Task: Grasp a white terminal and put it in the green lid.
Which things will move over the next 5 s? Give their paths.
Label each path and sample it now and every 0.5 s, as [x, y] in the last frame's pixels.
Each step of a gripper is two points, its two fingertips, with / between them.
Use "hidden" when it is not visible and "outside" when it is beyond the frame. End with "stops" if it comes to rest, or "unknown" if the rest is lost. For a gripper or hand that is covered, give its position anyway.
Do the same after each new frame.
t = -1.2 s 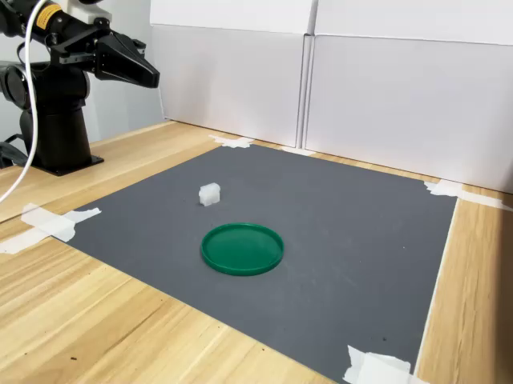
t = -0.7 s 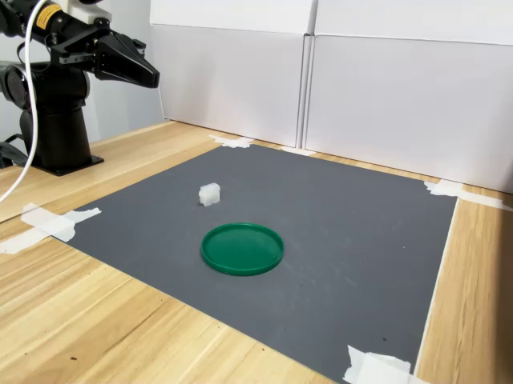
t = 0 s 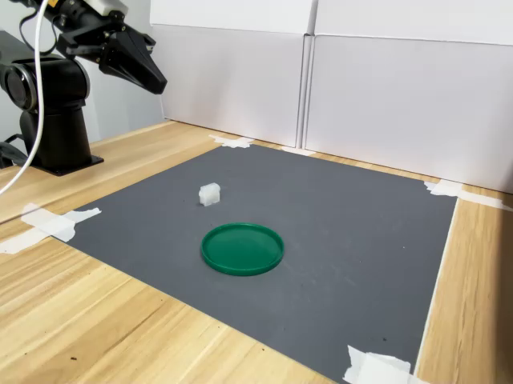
black robot gripper: [161, 90]/[164, 86] [181, 59]/[185, 55] [182, 62]/[185, 58] [184, 86]/[184, 84] [201, 105]/[197, 102] [207, 112]/[195, 109] [203, 131]/[189, 123] [208, 154]/[192, 143] [214, 173]/[195, 160] [214, 189]/[194, 174] [215, 202]/[195, 187]

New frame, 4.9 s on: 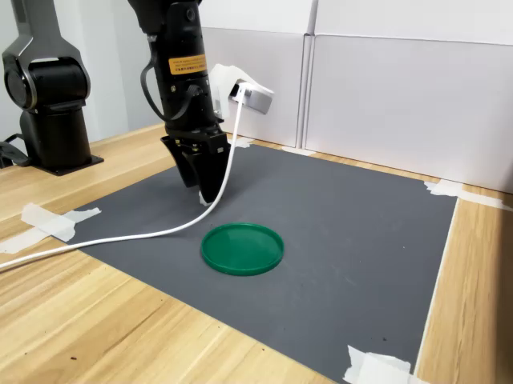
white terminal block: [209, 194] [209, 194] [214, 190] [244, 155] [243, 174] [231, 212] [227, 239] stops
black robot gripper: [213, 201]/[193, 185] [219, 203]/[200, 192] [217, 194]/[210, 189] [246, 158]/[240, 154] [244, 178]/[239, 173] [233, 216]/[228, 210] [243, 236]/[233, 226] [269, 218]/[254, 202] outside outside [135, 70]/[139, 68]

